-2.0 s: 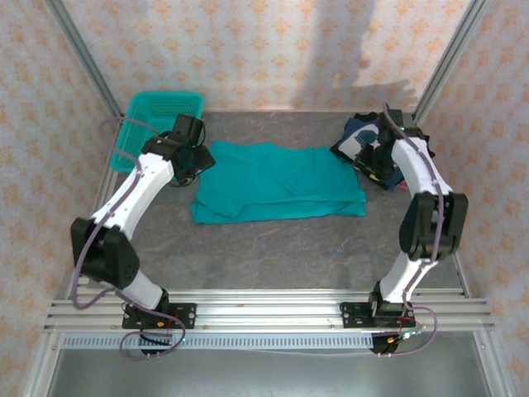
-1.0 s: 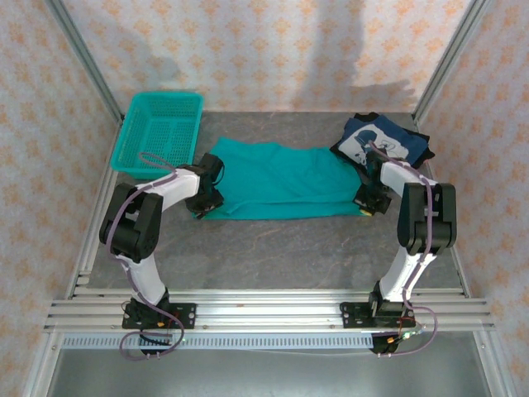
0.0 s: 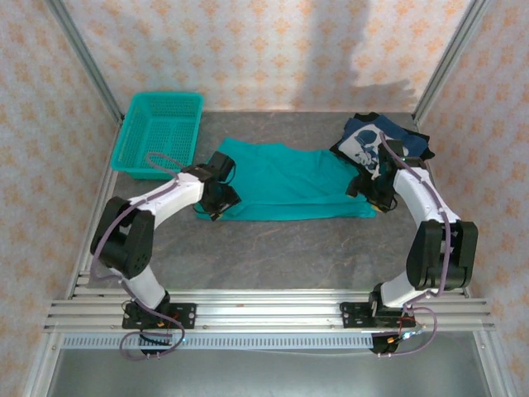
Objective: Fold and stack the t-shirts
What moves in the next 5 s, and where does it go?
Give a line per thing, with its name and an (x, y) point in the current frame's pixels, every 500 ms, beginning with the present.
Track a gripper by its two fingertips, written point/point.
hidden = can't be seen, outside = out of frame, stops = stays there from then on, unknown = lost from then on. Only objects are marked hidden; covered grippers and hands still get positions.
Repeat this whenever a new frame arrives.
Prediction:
robot's left gripper: (221, 213)/(234, 204) (230, 214)/(238, 208) (236, 206)/(236, 206) (246, 185)/(246, 185) (243, 177)/(243, 177) (236, 165)/(245, 161) (218, 168)/(233, 160) (221, 183)/(231, 175) (228, 172)/(228, 172) (225, 167)/(236, 159) (226, 174)/(232, 170)
robot's right gripper: (352, 196)/(372, 206) (348, 194)/(369, 204) (347, 194)/(369, 204) (346, 193)/(367, 204) (343, 196)/(364, 207) (339, 199)/(359, 210) (337, 198)/(357, 209) (336, 198)/(356, 209) (334, 198)/(354, 209) (334, 198)/(354, 209) (334, 202)/(341, 207)

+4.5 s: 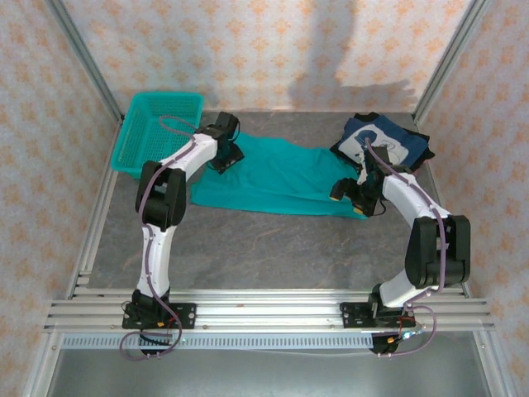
robot's left gripper: (225, 167)/(236, 159) (226, 174)/(232, 171) (223, 190)/(227, 188) (224, 192)/(228, 190) (229, 193)/(233, 191) (256, 199)/(263, 197) (258, 205)/(264, 204) (258, 206)/(264, 204) (258, 206)/(264, 204) (257, 201)/(266, 198) (220, 188)/(231, 182)
robot's right gripper: (334, 198)/(354, 209) (334, 203)/(341, 207) (341, 204)/(346, 207) (340, 196)/(345, 200) (339, 191)/(345, 194) (341, 194)/(350, 197) (342, 199)/(347, 201) (345, 191)/(345, 191) (343, 179)/(349, 180) (344, 166)/(355, 170) (341, 197)/(347, 200)

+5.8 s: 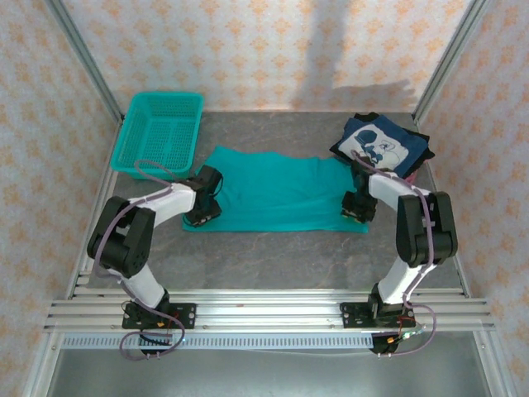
teal t-shirt: (275, 194) (274, 216) (272, 219) stops
robot's left gripper: (201, 220)/(210, 215) (198, 246)/(208, 240) (200, 213)/(220, 201) (202, 174)/(221, 166) (192, 179)/(210, 173) (189, 181)/(206, 176) (196, 174)/(212, 172) (176, 181)/(192, 179) (194, 162)/(212, 156) (197, 173)/(213, 169) (202, 176)/(213, 173)
robot's right gripper: (348, 217)/(356, 220) (356, 241)/(366, 245) (357, 203)/(374, 210) (350, 186)/(361, 191) (346, 184)/(355, 189) (350, 187)/(350, 187) (356, 187)/(356, 187) stops

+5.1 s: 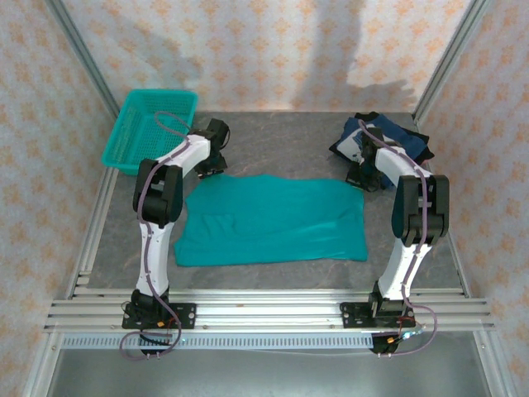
teal t-shirt: (272, 220) (272, 220) (273, 219) (273, 225) (273, 233) (273, 236) stops
robot's left gripper: (205, 175)/(213, 173) (206, 178)/(206, 178) (202, 176)/(202, 176) (201, 187)/(201, 187) (195, 212)/(195, 212) (190, 238)/(199, 235) (190, 206)/(212, 196) (221, 206)/(237, 205) (233, 208)/(243, 207) (241, 214)/(241, 214) (232, 240)/(249, 240)
robot's right gripper: (356, 186)/(357, 186) (359, 184)/(360, 184) (362, 182)/(362, 182) (366, 189)/(366, 189) (365, 211)/(365, 211) (359, 229)/(368, 235) (344, 201)/(362, 212) (321, 206)/(340, 215) (320, 207)/(338, 216) (318, 204)/(335, 212) (317, 205)/(334, 213)

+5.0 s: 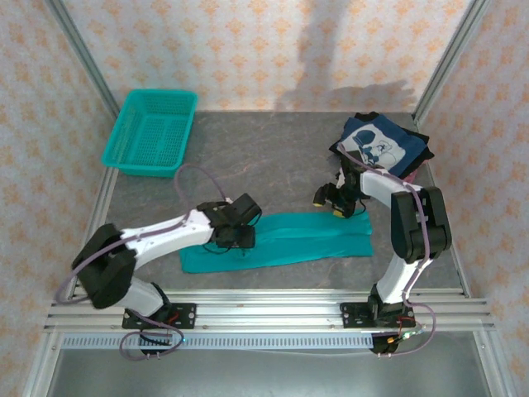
teal t-shirt: (274, 239) (274, 239) (274, 239) (273, 239) (273, 239) (273, 239) (273, 237) (275, 231) (276, 225) (281, 215) (286, 205)
robot's left gripper: (232, 240)/(248, 240) (203, 231)/(222, 225) (211, 229)/(221, 226) (208, 238)/(208, 238) (191, 256)/(208, 249) (206, 229)/(216, 225) (218, 256)/(223, 255) (211, 237)/(219, 235) (210, 218)/(217, 217) (242, 156)/(250, 156) (257, 143)/(266, 140)
robot's right gripper: (317, 205)/(334, 213) (316, 203)/(332, 211) (316, 203)/(332, 211) (316, 203)/(332, 211) (315, 201)/(331, 209) (315, 201)/(332, 209) (316, 202)/(332, 209) (322, 203)/(338, 209) (338, 206)/(356, 212) (347, 221)/(364, 228) (330, 233)/(345, 242)

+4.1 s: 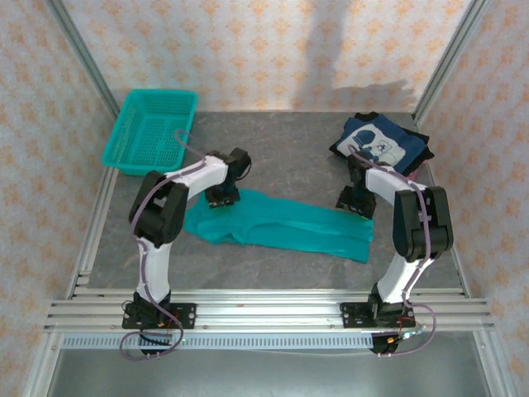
teal t-shirt: (276, 223) (282, 213) (288, 203) (275, 206) stops
robot's left gripper: (216, 206)/(222, 205) (245, 155)/(253, 153) (258, 142)/(268, 138) (266, 138)/(282, 132) (243, 132)/(268, 127) (253, 257)/(272, 257) (274, 251)/(292, 249) (281, 251)/(294, 252) (272, 257)/(285, 258) (284, 253)/(296, 252) (273, 261)/(276, 261)
robot's right gripper: (344, 209)/(362, 215) (344, 226)/(361, 233) (324, 235)/(339, 244) (295, 247)/(310, 259) (307, 258)/(325, 267) (301, 268)/(318, 274) (304, 272)/(316, 277) (307, 273)/(316, 277) stops

